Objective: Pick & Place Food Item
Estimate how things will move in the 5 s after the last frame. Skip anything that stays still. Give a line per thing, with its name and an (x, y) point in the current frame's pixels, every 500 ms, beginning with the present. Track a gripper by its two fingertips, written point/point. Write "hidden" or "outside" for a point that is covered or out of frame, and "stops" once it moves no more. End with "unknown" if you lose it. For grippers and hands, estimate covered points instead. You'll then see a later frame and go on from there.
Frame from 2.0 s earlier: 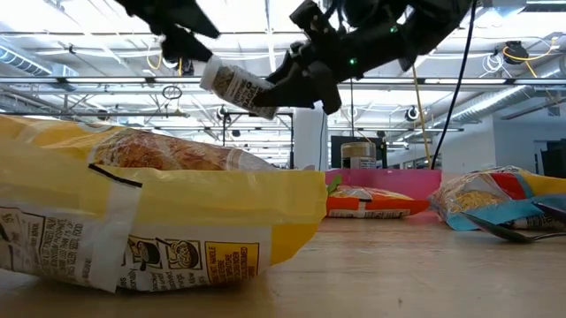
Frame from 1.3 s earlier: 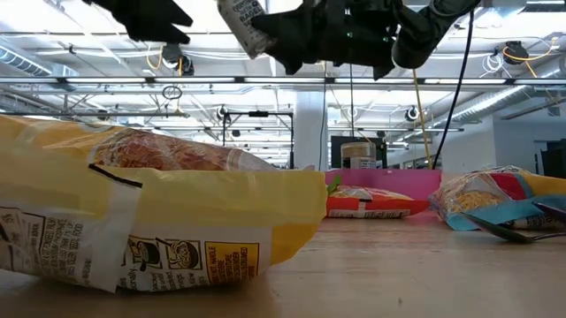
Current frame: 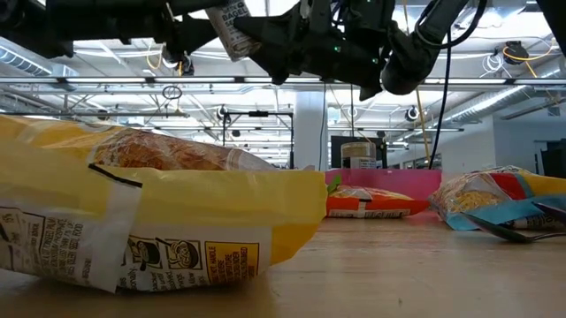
sesame seasoning bottle with white cap: (231, 21) (232, 22) (233, 25) (233, 32) (230, 42) (228, 38) (230, 33) (235, 19) (244, 22) (237, 55) (233, 72)
robot's left gripper: (233, 22)/outside (236, 29)/(234, 3) (235, 28)/(235, 12) (235, 36)/(235, 22) (235, 46)/(236, 34) (233, 41)/(234, 28) (234, 34)/(233, 20) (241, 15)/outside (253, 19)/(253, 5) (243, 65)/(244, 56) (240, 77)/(242, 70)
robot's right gripper: (237, 27)/(234, 42) (237, 26)/(234, 40) (236, 28)/(234, 42) (237, 29)/(234, 47) (252, 23)/(248, 40) (263, 52)/(262, 58) (261, 46)/(260, 47) (261, 42)/(261, 42) (260, 47)/(260, 48) (260, 51)/(259, 55) (262, 51)/(260, 63)

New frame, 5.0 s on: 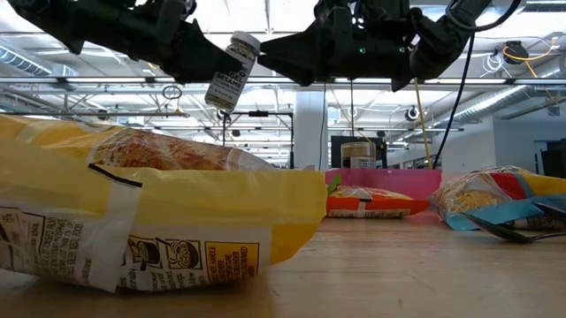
sesame seasoning bottle with white cap: (233, 72) (233, 86) (254, 88) (259, 88) (259, 90) (263, 95) (277, 99) (304, 105) (331, 111) hidden hidden
robot's left gripper: (240, 77)/(242, 70) (239, 84)/(241, 77) (266, 87)/(270, 82) (267, 85)/(270, 81) (266, 85)/(270, 81) (266, 85)/(272, 80) (221, 74)/(221, 63) (183, 69)/(176, 49) (192, 102)/(186, 89) (199, 146)/(194, 142) (206, 142)/(202, 137)
robot's right gripper: (262, 51)/(260, 63) (262, 50)/(261, 65) (262, 57)/(261, 71) (263, 61)/(261, 73) (263, 65)/(261, 74) (263, 69)/(262, 77) (276, 64)/(275, 72) (312, 61)/(314, 64) (331, 93)/(337, 93) (341, 131)/(347, 132) (349, 164)/(355, 163)

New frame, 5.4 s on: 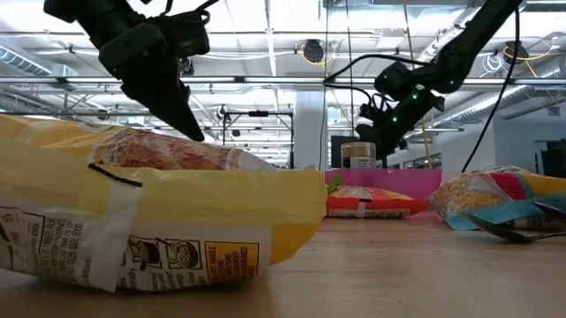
robot's left gripper: (206, 142)/(202, 137) (207, 142)/(202, 137) (210, 139)/(206, 134) (210, 139)/(206, 133) (213, 115)/(207, 106) (167, 37)/(154, 11) (161, 13)/outside (189, 18)/(178, 2) (211, 58)/(203, 47) (198, 95)/(193, 88) (144, 111)/(130, 93)
robot's right gripper: (355, 164)/(363, 164) (359, 167)/(368, 167) (359, 168)/(369, 168) (358, 167)/(370, 168) (351, 138)/(361, 142) (348, 52)/(345, 67) (353, 18)/(334, 43) (353, 26)/(331, 52) (351, 45)/(328, 71) (339, 63)/(321, 76) (322, 66)/(314, 75)

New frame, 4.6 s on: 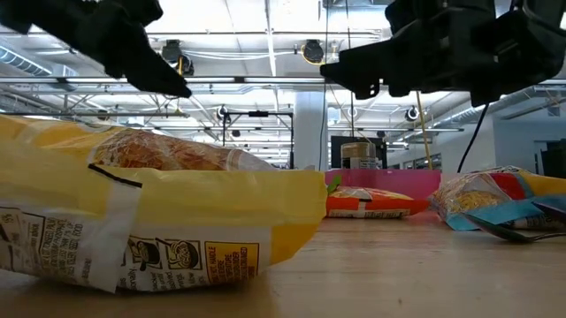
robot's left gripper: (192, 93)/(185, 83) (128, 112)/(111, 91) (88, 142)/(59, 146) (85, 157)/(57, 178) (90, 182)/(66, 206) (95, 194)/(77, 220) (99, 199)/(91, 212) (87, 209)/(86, 210) (51, 188)/(51, 188) (41, 147)/(41, 147) (61, 115)/(61, 115)
robot's right gripper: (334, 66)/(319, 78) (321, 64)/(314, 73) (320, 68)/(314, 75) (320, 67)/(315, 72) (320, 68)/(315, 73) (320, 68)/(315, 73) stops

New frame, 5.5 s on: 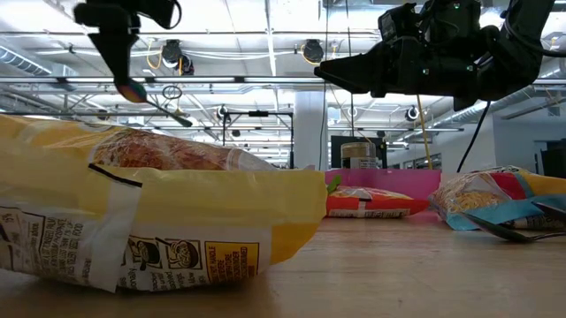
iridescent metal spoon: (152, 103) (146, 124) (147, 140) hidden hidden hidden hidden hidden hidden hidden hidden
robot's left gripper: (120, 87)/(120, 87) (123, 104)/(123, 104) (126, 136)/(125, 136) (155, 144)/(155, 144) (155, 146)/(155, 146) (154, 146)/(154, 147) (154, 147)/(154, 147) (159, 149)/(157, 151) (154, 147)/(152, 149) (167, 134)/(164, 132) (194, 62)/(190, 50)
robot's right gripper: (319, 74)/(314, 78) (319, 76)/(314, 80) (319, 77)/(314, 82) (319, 84)/(314, 88) (319, 84)/(314, 88) (319, 84)/(314, 88) (319, 84)/(314, 88) (319, 84)/(314, 88) (319, 86)/(314, 90) (320, 94)/(314, 98) (320, 96)/(315, 99)

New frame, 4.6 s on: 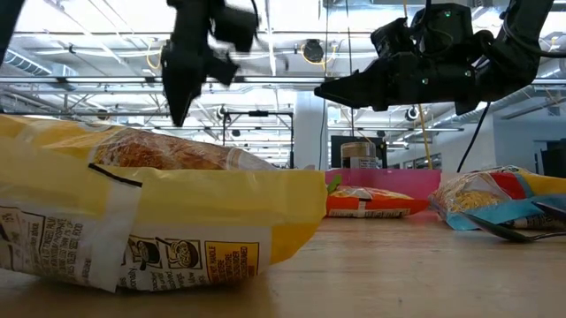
robot's left gripper: (176, 121)/(173, 118) (190, 58)/(184, 46) (200, 93)/(189, 78) (208, 104)/(200, 85) (221, 92)/(215, 77) (170, 116)/(161, 104) (138, 181)/(119, 194) (149, 188)/(133, 205) (155, 201)/(139, 219) (151, 209)/(143, 220) (140, 209)/(139, 210)

